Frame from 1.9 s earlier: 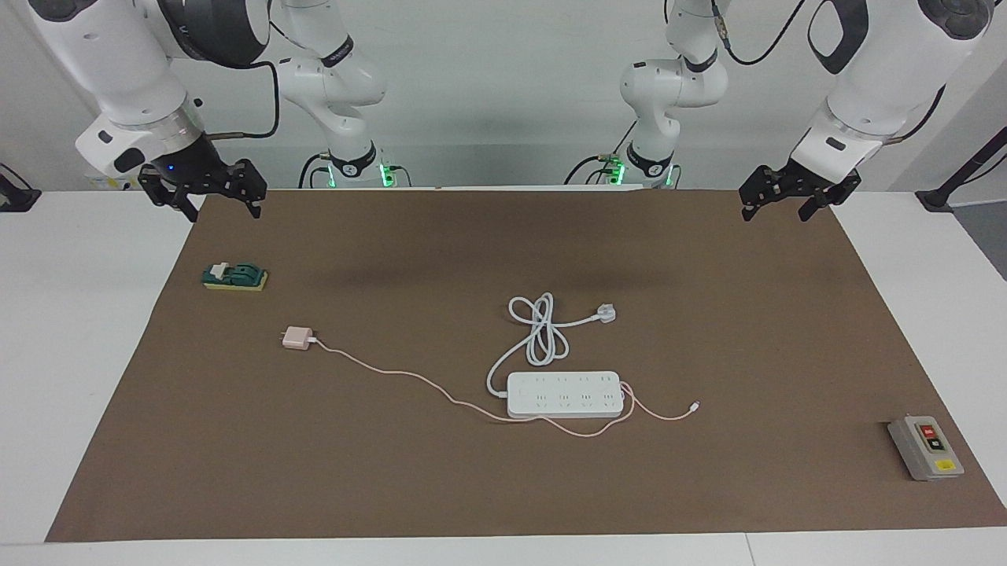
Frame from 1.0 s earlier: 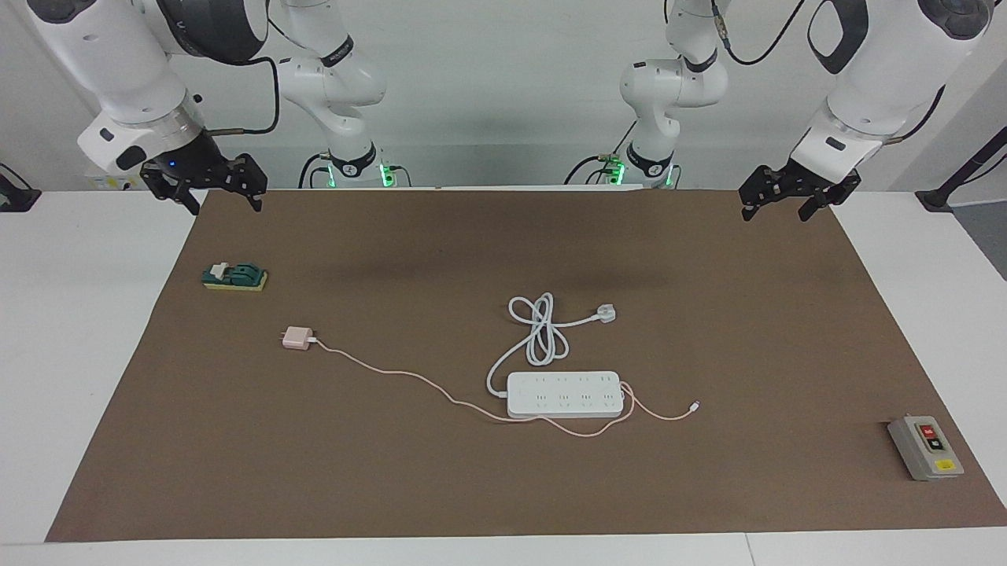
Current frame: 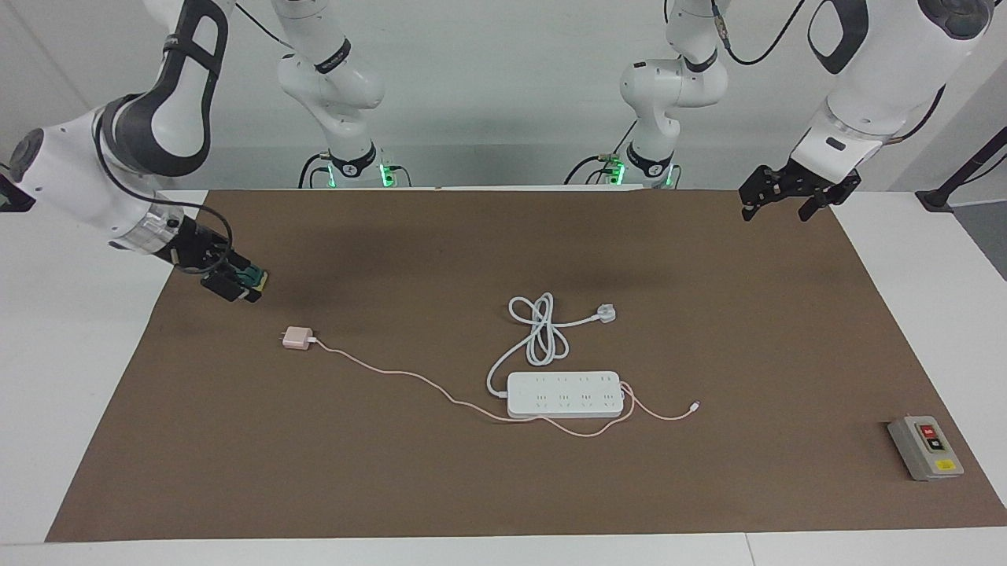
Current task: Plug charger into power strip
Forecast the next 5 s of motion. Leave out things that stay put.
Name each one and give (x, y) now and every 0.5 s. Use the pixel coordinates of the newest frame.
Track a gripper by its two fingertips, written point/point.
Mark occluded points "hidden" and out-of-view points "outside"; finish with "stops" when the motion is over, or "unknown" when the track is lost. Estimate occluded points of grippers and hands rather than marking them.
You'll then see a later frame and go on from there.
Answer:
pink charger with cable: (297, 338) (297, 338) (297, 338) (297, 338) (300, 338) (302, 338) (317, 338) (378, 332) (439, 318) (513, 296) (571, 284)
robot's right gripper: (248, 268)/(258, 298) (282, 301)/(283, 337) (295, 314)/(294, 350) (294, 321)/(295, 356) (297, 327)/(298, 356) (299, 335)/(299, 353) (321, 333)/(322, 352) (369, 327)/(371, 349) (460, 301)/(464, 324) (535, 281)/(540, 303) (571, 277)/(577, 298)

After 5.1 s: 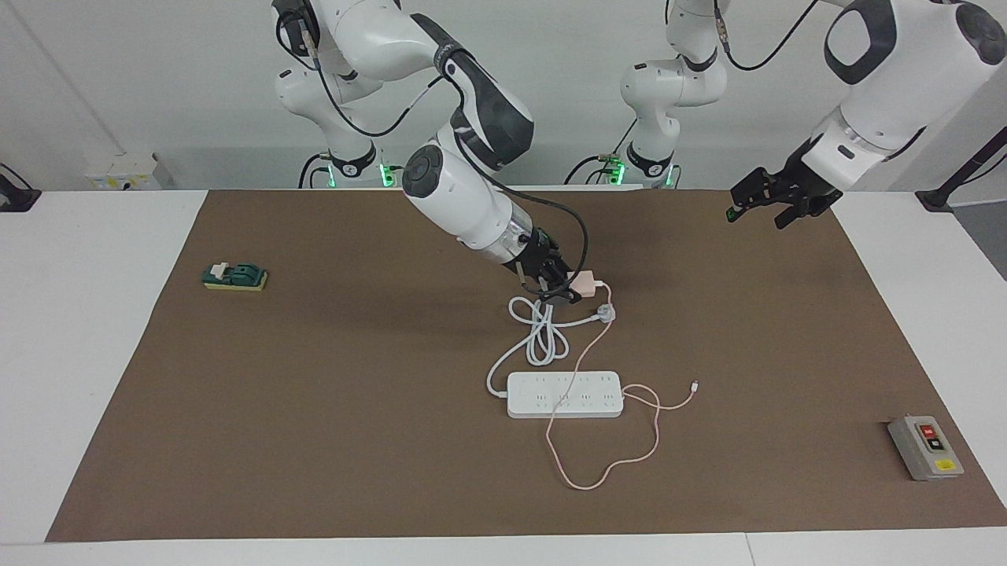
pink charger with cable: (582, 283) (581, 286) (579, 289) (579, 289) (579, 289) (579, 289) (579, 291) (579, 291) (580, 293) (589, 297) (625, 321)
robot's left gripper: (733, 217)/(777, 223) (720, 248)/(743, 269) (678, 271)/(675, 292) (635, 272)/(627, 293) (610, 274)/(606, 300) (596, 271)/(590, 299) (586, 274)/(582, 303) (583, 278)/(579, 304) (573, 280)/(572, 289) (576, 281)/(574, 290) (621, 305)/(622, 314)
robot's right gripper: (570, 278)/(576, 299) (568, 280)/(573, 301) (567, 284)/(572, 305) (567, 284)/(572, 305) (567, 284)/(572, 305) (567, 284)/(572, 305) (567, 284)/(572, 305) (567, 284)/(572, 305) (567, 284)/(573, 305) (563, 279)/(571, 311) (522, 296)/(523, 340)

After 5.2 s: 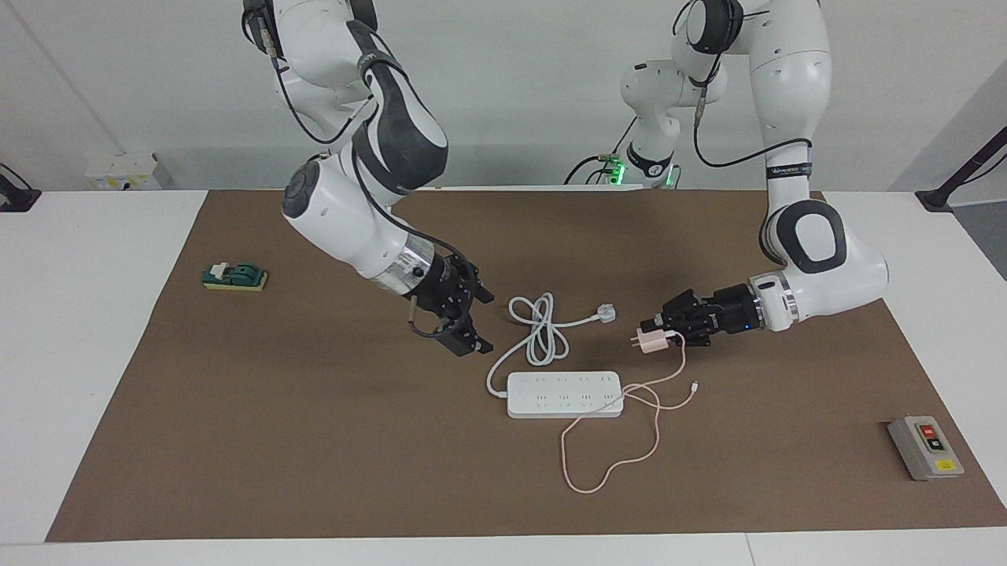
pink charger with cable: (651, 340) (657, 377) (632, 377) (629, 381) (621, 382) (613, 380) (612, 380) (610, 375) stops
robot's left gripper: (646, 331)/(650, 339) (651, 370)/(662, 379) (628, 367)/(639, 377) (631, 380)/(642, 391) (621, 377)/(630, 388) (617, 379)/(623, 391) (618, 378)/(623, 390) (616, 372)/(621, 383) stops
robot's right gripper: (487, 302)/(485, 348) (379, 286)/(389, 326) (310, 276)/(348, 296) (236, 238)/(294, 237) (220, 204)/(277, 202) stops

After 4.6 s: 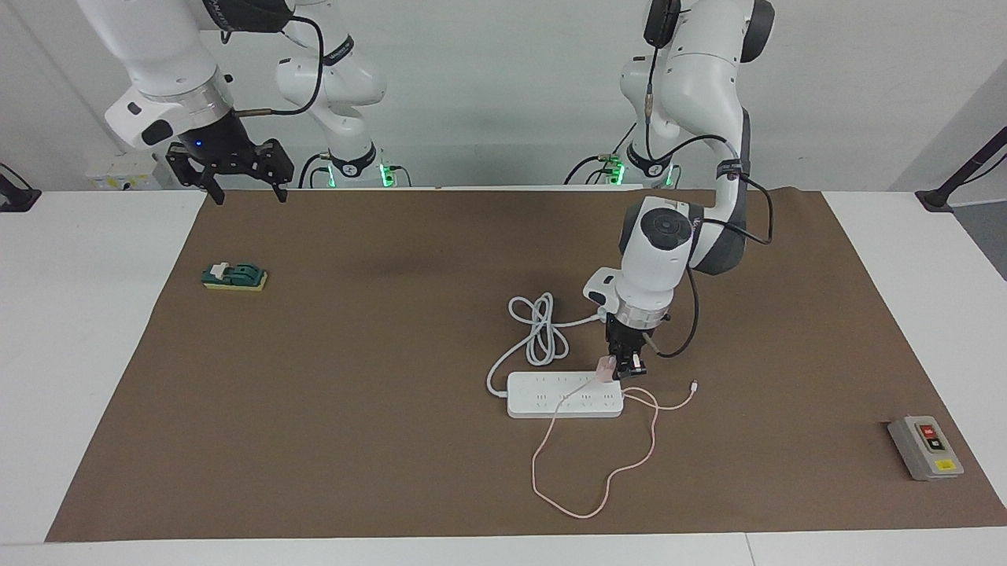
robot's left gripper: (613, 365)/(617, 377) (613, 365)/(617, 378) (612, 368)/(616, 381) (613, 369)/(616, 382) (613, 369)/(616, 382) (612, 370)/(614, 382) (612, 370)/(615, 383) (612, 370)/(615, 382) (610, 361)/(619, 393) (630, 348)/(649, 390) (664, 294)/(696, 335)

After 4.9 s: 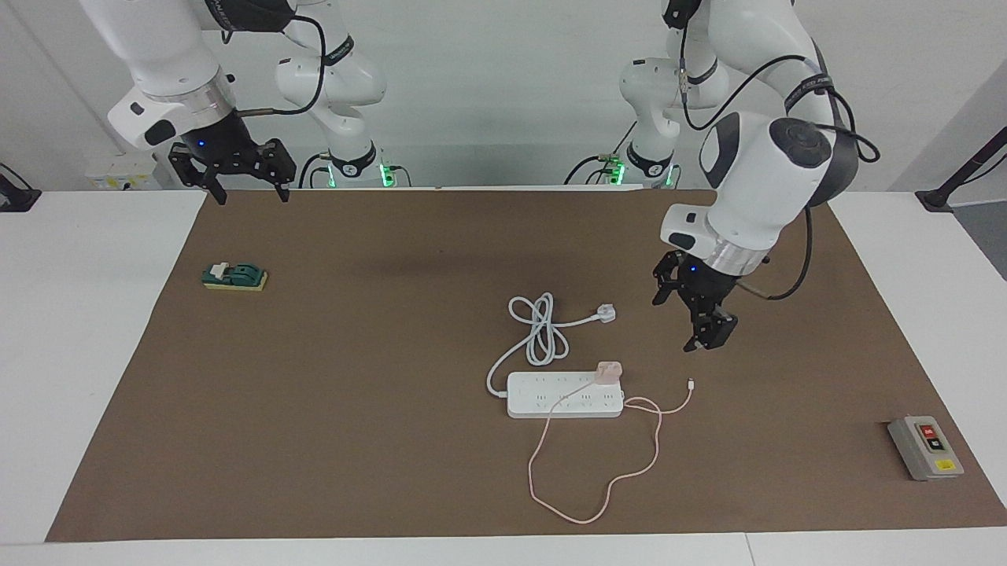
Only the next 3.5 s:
robot's left gripper: (659, 307)/(689, 349) (705, 222)/(752, 257) (741, 219)/(797, 241) (757, 225)/(813, 238) (767, 223)/(819, 230) (760, 216)/(813, 220) (766, 212)/(821, 215) (770, 213)/(825, 214)

